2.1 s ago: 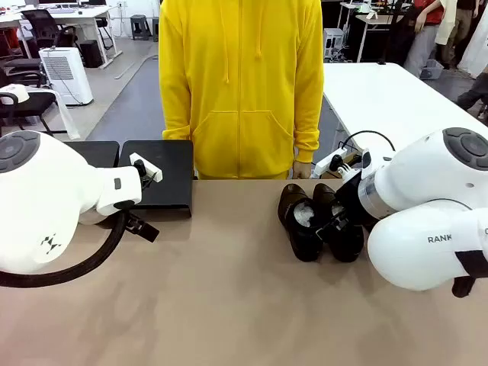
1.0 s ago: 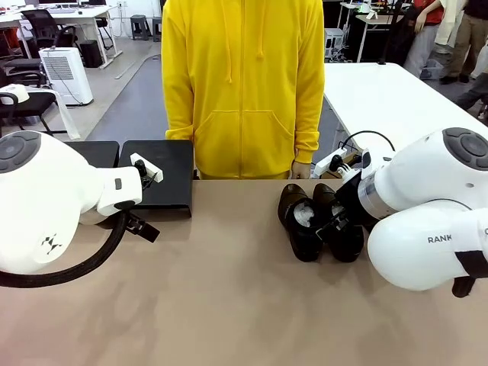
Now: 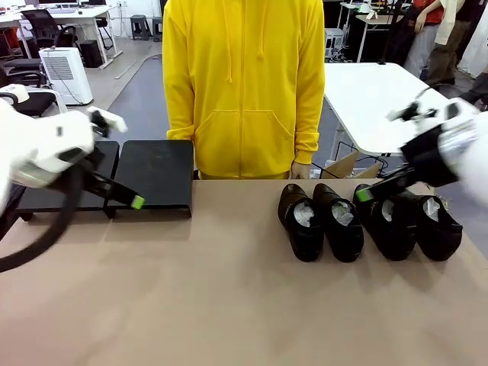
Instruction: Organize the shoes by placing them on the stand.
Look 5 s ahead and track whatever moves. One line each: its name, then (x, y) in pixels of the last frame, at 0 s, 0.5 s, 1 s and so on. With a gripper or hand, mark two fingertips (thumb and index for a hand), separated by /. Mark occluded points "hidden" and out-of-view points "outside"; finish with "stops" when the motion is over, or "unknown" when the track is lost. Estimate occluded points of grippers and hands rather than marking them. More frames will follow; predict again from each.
black leather shoe: (386, 222) (386, 222) (386, 222) (385, 220) (369, 197) (307, 124) (281, 120) (265, 113) (266, 106) (270, 103) (271, 103)
brown wooden shoe brush: hidden hidden hidden hidden hidden hidden hidden (234, 108) (255, 89) (260, 88) (260, 88)
hand on the left: outside outside outside outside outside outside outside (235, 99)/(240, 105) (261, 80)/(268, 74) (265, 80)/(275, 74) (264, 79)/(274, 73)
hand on the right: (294, 178)/(301, 183) (295, 178)/(302, 183) (316, 181)/(330, 183) (368, 203)/(404, 204) (357, 189)/(383, 192) (289, 136)/(305, 136) (279, 110)/(287, 130) (276, 92)/(273, 125) (285, 88)/(271, 121) (292, 87)/(273, 119) (292, 87)/(274, 119)
robot's left gripper: (140, 204)/(111, 191) (81, 193)/(60, 187) (47, 192)/(34, 190) (48, 193)/(35, 193) (44, 194)/(31, 193) stops
robot's right gripper: (385, 181)/(360, 195) (459, 192)/(448, 203) outside/(486, 207) (486, 203)/(481, 211) outside/(484, 212) outside/(483, 212) (478, 194)/(470, 205) (433, 168)/(416, 183) (400, 170)/(382, 184) (387, 169)/(363, 182) (354, 191)/(321, 201)

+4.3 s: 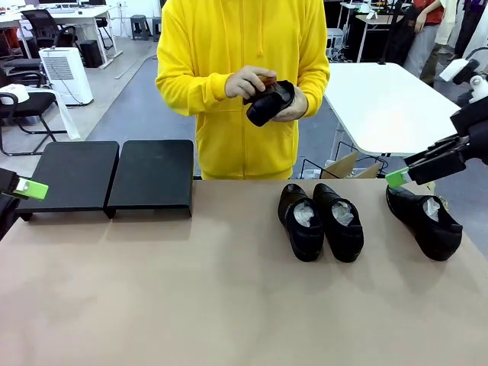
black leather shoe: (270, 103) (271, 103) (271, 102) (271, 103) (271, 98) (268, 94) (264, 97) (262, 108) (260, 120) (259, 126) (257, 132)
brown wooden shoe brush: (260, 88) (260, 88) (259, 88) (260, 86) (250, 95) (249, 90) (251, 89) (250, 102) (249, 115) stops
hand on the left: (265, 80)/(275, 74) (264, 79)/(274, 73) (264, 79)/(273, 73) (265, 77)/(274, 71) (257, 83)/(257, 85) (252, 80)/(254, 79) (251, 81)/(258, 78) (250, 93)/(259, 97) (250, 106)/(260, 116) stops
hand on the right: (291, 87)/(273, 120) (292, 87)/(274, 119) (292, 87)/(275, 119) (292, 86)/(275, 118) (292, 84)/(272, 115) (290, 83)/(268, 112) (285, 86)/(265, 112) (279, 97)/(267, 115) (273, 107)/(268, 118) (271, 109)/(273, 125) (270, 111)/(278, 132)
robot's right gripper: (404, 166)/(386, 180) (358, 185)/(327, 197) (344, 196)/(312, 205) (334, 196)/(314, 199) (331, 197)/(310, 198) (322, 212)/(302, 213) (317, 215)/(297, 214) (324, 213)/(304, 211) (325, 223)/(305, 222) (320, 226)/(301, 226) (318, 226)/(312, 227)

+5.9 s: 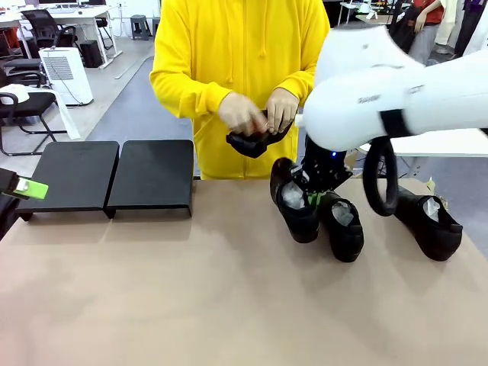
black leather shoe with strap: (295, 200) (298, 203) (274, 227) (231, 265) (215, 285) (216, 292) stops
black leather shoe: (259, 134) (257, 123) (264, 108) (278, 92) (288, 92) (300, 95) (303, 93) (302, 90) (300, 88) (300, 95) (299, 100)
brown wooden shoe brush: (251, 127) (244, 110) (244, 98) (249, 87) (263, 82) (274, 79) (275, 85) (276, 86) (275, 85) (271, 84) (273, 90)
hand on the left: (258, 116)/(265, 129) (248, 97)/(256, 110) (247, 86)/(251, 101) (252, 78)/(251, 97) (271, 72)/(264, 89) (281, 72)/(274, 86) (278, 74)/(277, 88) (278, 74)/(280, 88) (279, 74)/(281, 87) (279, 71)/(273, 86) (288, 75)/(277, 88)
hand on the right: (268, 117)/(271, 132) (267, 107)/(269, 123) (273, 91)/(272, 114) (284, 72)/(281, 105) (286, 76)/(277, 106) (291, 84)/(279, 107) (295, 84)/(284, 108) (295, 83)/(285, 107) (294, 82)/(281, 104) (304, 79)/(291, 119) (300, 79)/(303, 122)
robot's left gripper: (44, 193)/(32, 193) (44, 193)/(32, 193) (44, 193)/(32, 193) (45, 194)/(32, 193) (44, 194)/(32, 193) (44, 194)/(32, 193) (44, 194)/(32, 193) (44, 194)/(32, 193) (44, 194)/(32, 193) (45, 194)/(32, 193) (72, 197)/(52, 194)
robot's right gripper: (314, 201)/(313, 201) (318, 206)/(316, 206) (303, 220)/(302, 220) (248, 265)/(246, 265) (228, 294)/(227, 294) (240, 301)/(225, 300) (256, 297)/(219, 297) (261, 296)/(216, 296) (261, 296)/(216, 296) (303, 274)/(254, 272) (367, 282)/(320, 264)

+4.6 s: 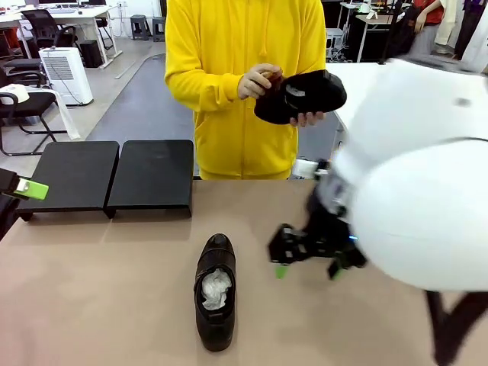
black leather shoe: (300, 97) (298, 101) (308, 100) (309, 101) (311, 102) (315, 93) (316, 90) (314, 87) (305, 91) (305, 96) (296, 104)
brown wooden shoe brush: (270, 84) (274, 91) (267, 99) (268, 100) (268, 101) (271, 95) (273, 88) (274, 87) (276, 86) (272, 92) (280, 90)
hand on the left: (279, 70)/(271, 86) (291, 76)/(279, 88) (283, 84)/(273, 97) (284, 85)/(274, 97) (286, 85)/(274, 98) (284, 83)/(276, 98) (279, 76)/(282, 87) (278, 74)/(283, 81) (286, 70)/(281, 84) (287, 75)/(278, 88) (299, 72)/(287, 85)
hand on the right: (307, 79)/(294, 123) (299, 79)/(305, 121) (308, 81)/(309, 123) (309, 82)/(310, 124) (308, 82)/(312, 124) (312, 77)/(311, 111) (310, 77)/(305, 100) (307, 77)/(302, 95) (300, 78)/(289, 100) (304, 79)/(294, 116) (306, 82)/(299, 124)
robot's left gripper: (45, 194)/(32, 193) (87, 205)/(62, 201) (94, 212)/(67, 208) (178, 234)/(134, 238) (219, 246)/(170, 256) (233, 259)/(183, 264) (267, 298)/(218, 293) (270, 293)/(225, 294) (265, 294)/(221, 296) (262, 300)/(231, 301) (244, 301)/(235, 301)
robot's right gripper: (322, 276)/(273, 271) (367, 283)/(321, 263) stops

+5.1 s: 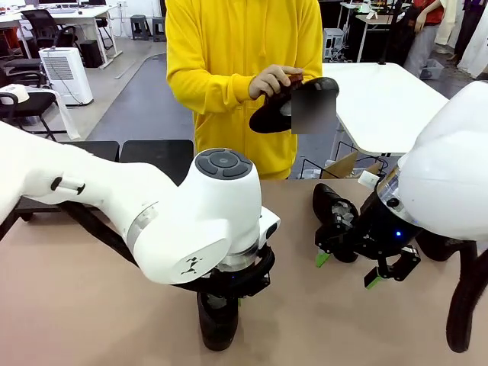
black leather shoe with strap: (218, 292) (215, 289) (167, 226) (103, 196) (90, 183) (44, 151) (47, 168) stops
black leather shoe: (294, 105) (311, 111) (319, 111) (318, 104) (309, 105) (305, 119) (297, 122) (326, 142) (365, 193) (384, 222) (385, 223)
brown wooden shoe brush: (283, 89) (272, 111) (263, 115) (281, 101) (273, 99) (233, 111) (222, 120) (220, 126) (232, 130) (241, 131) (239, 130)
hand on the left: (302, 71)/(290, 84) (290, 96)/(278, 108) (278, 101)/(268, 114) (291, 95)/(284, 111) (278, 88)/(281, 99) (236, 100)/(237, 116) (224, 109)/(226, 127) (224, 117)/(224, 134) (235, 121)/(233, 139) (244, 122)/(241, 140) (243, 121)/(241, 139)
hand on the right: (307, 82)/(300, 125) (303, 92)/(319, 128) (313, 91)/(324, 130) (313, 88)/(311, 120) (303, 92)/(293, 117) (301, 96)/(291, 131) (293, 96)/(293, 127) (318, 120)/(334, 131) (355, 171)/(379, 176) (371, 197)/(399, 200) (365, 189)/(390, 193)
robot's left gripper: (240, 301)/(236, 301) (235, 298)/(233, 298) (180, 232)/(178, 232) (119, 204)/(117, 204) (102, 190)/(100, 189) (47, 159)/(46, 158) (58, 177)/(57, 176) (52, 171)/(50, 170) (55, 174)/(53, 174) (60, 173)/(39, 169) (60, 161)/(19, 154)

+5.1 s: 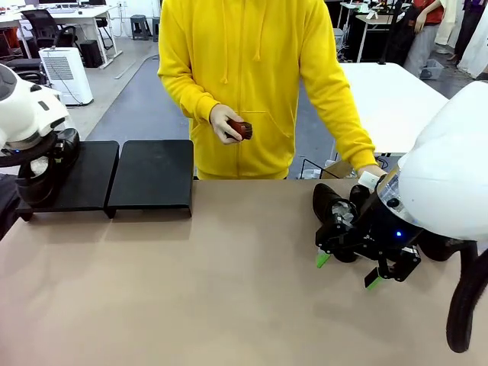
black leather shoe: (425, 222) (425, 222) (425, 222) (425, 222) (425, 222) (405, 177) (349, 123) (275, 103) (268, 101) stops
brown wooden shoe brush: (239, 130) (221, 129) (228, 129) (235, 128) (239, 128) (241, 127) (235, 124) (215, 119) (220, 111) (248, 83) (262, 84)
hand on the left: (242, 120)/(241, 139) (224, 119)/(224, 137) (231, 119)/(230, 137) (238, 118)/(236, 137) (243, 118)/(239, 136) (244, 118)/(242, 136) (238, 115)/(237, 133) (216, 109)/(216, 127) (222, 99)/(221, 117) (255, 66)/(248, 82) (275, 65)/(267, 79)
hand on the right: (363, 187)/(387, 191) (289, 174)/(296, 176) (329, 182)/(342, 185) (369, 190)/(388, 193) (402, 198)/(429, 201) (380, 174)/(406, 158) (332, 128)/(340, 118) (283, 91)/(266, 125) (279, 88)/(261, 123) (284, 88)/(263, 120) (289, 88)/(270, 120)
robot's left gripper: (58, 159)/(16, 152) (63, 165)/(22, 159) (62, 164)/(22, 157) (63, 162)/(23, 155) (91, 163)/(50, 158) (100, 189)/(64, 181) (114, 195)/(77, 186) stops
robot's right gripper: (365, 285)/(319, 263) (365, 285)/(319, 263) (365, 285)/(319, 263) (365, 285)/(319, 263) (365, 285)/(319, 263) (378, 250)/(333, 240) (370, 211)/(330, 209) (365, 209)/(326, 207) (373, 209)/(335, 207) (374, 205)/(337, 205) (366, 207)/(330, 207)

